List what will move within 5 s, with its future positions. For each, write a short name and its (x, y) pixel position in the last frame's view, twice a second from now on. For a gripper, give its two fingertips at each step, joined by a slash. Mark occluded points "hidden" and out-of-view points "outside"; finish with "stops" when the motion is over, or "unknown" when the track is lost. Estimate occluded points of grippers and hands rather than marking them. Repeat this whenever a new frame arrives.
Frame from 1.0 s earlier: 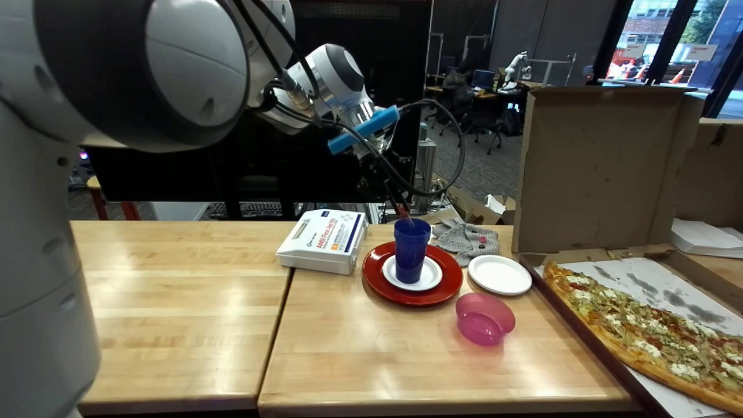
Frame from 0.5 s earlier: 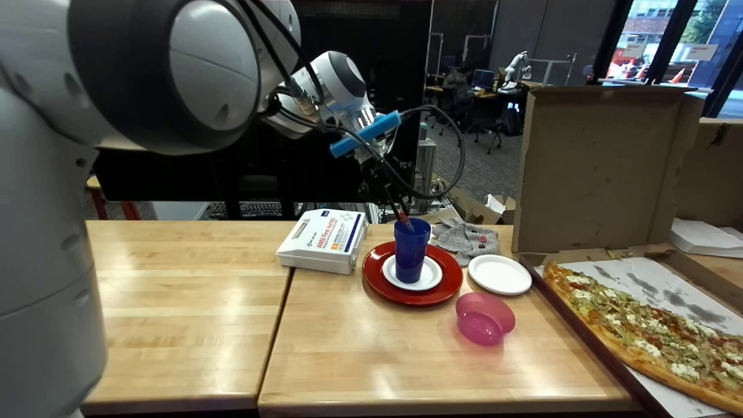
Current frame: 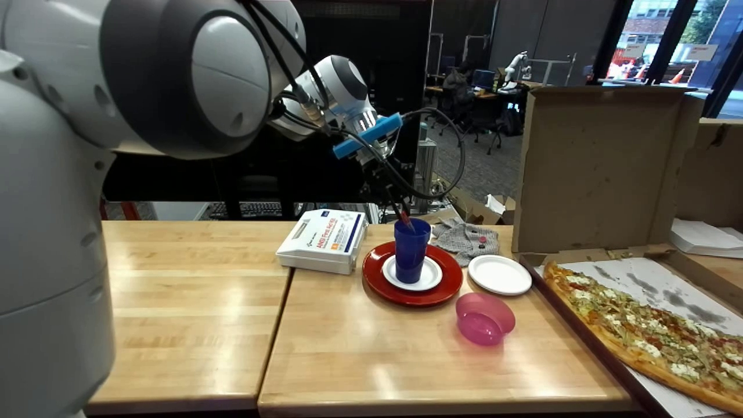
gripper: (409, 217)/(403, 220) (412, 214)/(406, 218) (410, 215)/(404, 218) (409, 219)/(403, 222) (411, 223)/(405, 226) (418, 219)/(400, 228) (425, 208)/(391, 226) (426, 193)/(392, 212) (415, 192)/(381, 208) (401, 214)/(368, 222) (394, 221)/(360, 225)

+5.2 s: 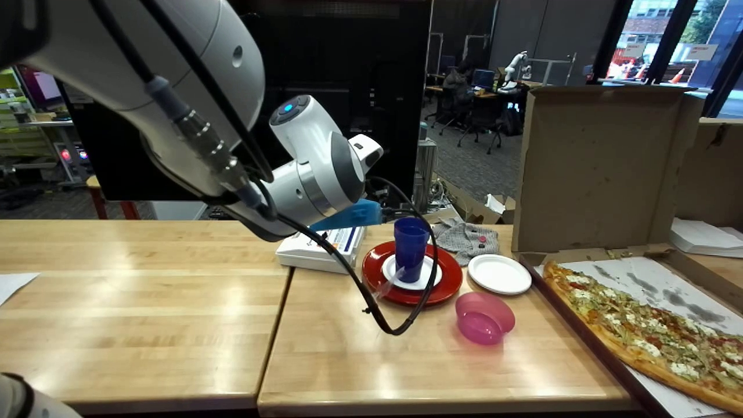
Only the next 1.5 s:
gripper: (393, 216)/(359, 220) (383, 207)/(348, 212) (377, 200)/(341, 205) (376, 200)/(341, 206)

